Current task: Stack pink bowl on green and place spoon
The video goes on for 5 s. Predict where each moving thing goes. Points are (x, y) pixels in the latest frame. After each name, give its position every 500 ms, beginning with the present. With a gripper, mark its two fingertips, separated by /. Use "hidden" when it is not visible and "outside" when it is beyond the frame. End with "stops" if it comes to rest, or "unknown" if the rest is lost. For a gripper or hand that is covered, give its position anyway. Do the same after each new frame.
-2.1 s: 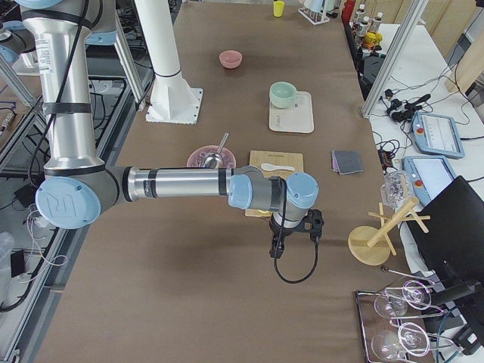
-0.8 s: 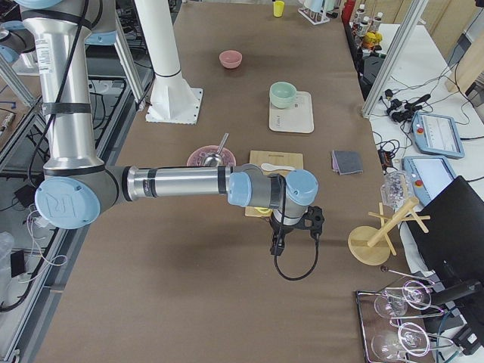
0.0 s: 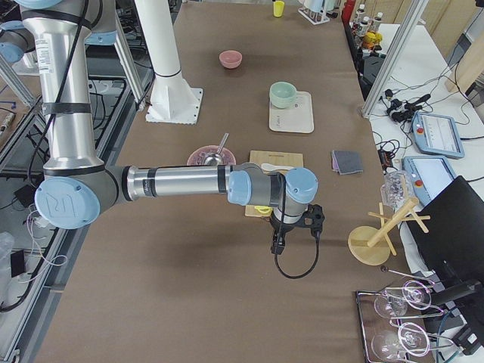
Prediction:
robot's left gripper: outside/(270, 1) outside/(271, 1) outside/(272, 1) outside/(272, 1) outside/(273, 1) outside/(278, 6) (268, 25)/(270, 32) (244, 38)/(246, 44) (233, 41)/(233, 47) (231, 47)/(232, 53) (230, 52)/(230, 56)
robot's right gripper: (276, 223)/(274, 249) (276, 223)/(274, 249) (276, 223)/(274, 248) (277, 222)/(275, 247) (277, 220)/(275, 245) (278, 218)/(275, 243) (278, 213)/(275, 238) stops

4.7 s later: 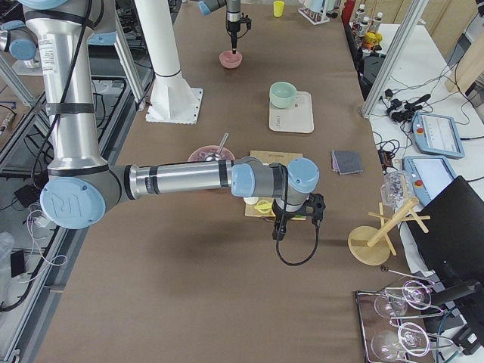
small pink bowl: (231, 59) (231, 59) (232, 59) (242, 53) (251, 48) (261, 52) (266, 54) stops
robot's left gripper: (231, 49)/(232, 54) (230, 54)/(230, 57) (229, 55)/(229, 55) (231, 48)/(231, 48) (248, 45)/(248, 45) (260, 50)/(260, 50) stops
robot's right gripper: (278, 210)/(276, 235) (278, 210)/(276, 234) (278, 209)/(276, 234) (280, 206)/(279, 230) (298, 175)/(300, 196) (298, 151)/(299, 169) (291, 157)/(291, 173) (285, 159)/(285, 175) (283, 164)/(283, 174) (282, 166)/(282, 174) (282, 169)/(282, 171)

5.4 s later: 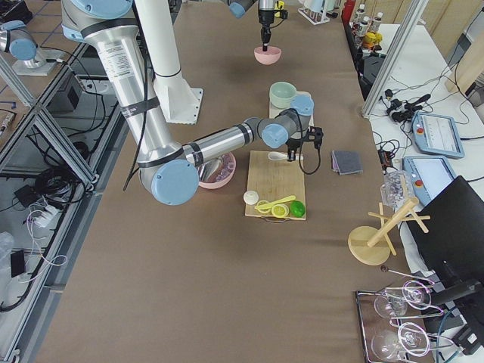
small pink bowl: (268, 55) (274, 63) (281, 70) (284, 77) (283, 82) (282, 86) stops
white spoon: (284, 157) (288, 147) (292, 137) (294, 131) (294, 130) (294, 129) (294, 129) (293, 113) (292, 96) (291, 80) (289, 86)
robot's left gripper: (263, 51)/(263, 52) (274, 61)/(274, 61) (280, 67)/(280, 67) (279, 75)/(279, 75) (278, 80)/(278, 80) (278, 81)/(278, 81) (279, 81)/(280, 82) (279, 77)/(282, 80) (290, 53)/(294, 55) (287, 30)/(288, 33) (281, 23)/(280, 27)
robot's right gripper: (290, 158)/(290, 161) (297, 142)/(296, 145) (299, 134)/(298, 137) (301, 130)/(300, 133) (301, 128)/(301, 131) (301, 128)/(301, 131) (300, 128)/(300, 131) (301, 125)/(301, 128) (304, 97)/(304, 100) (295, 79)/(294, 82) (293, 81)/(293, 83)

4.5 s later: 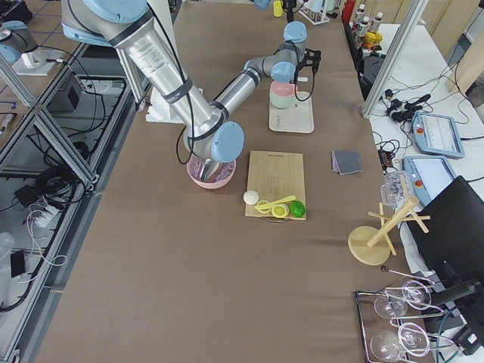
white spoon: (291, 79) (289, 86) (288, 90) stops
robot's left gripper: (288, 31)/(289, 34) (281, 23)/(281, 27) (280, 23)/(280, 27) (280, 22)/(280, 26) (288, 2)/(289, 6) outside outside outside outside outside outside/(281, 2)
robot's right gripper: (295, 80)/(295, 83) (293, 80)/(293, 83) (293, 82)/(293, 85) (294, 75)/(292, 88) (299, 90)/(300, 106) (301, 150)/(306, 167) (276, 205)/(277, 229) (260, 236)/(258, 264) (263, 235)/(261, 263) (272, 227)/(269, 255) (273, 227)/(270, 254)

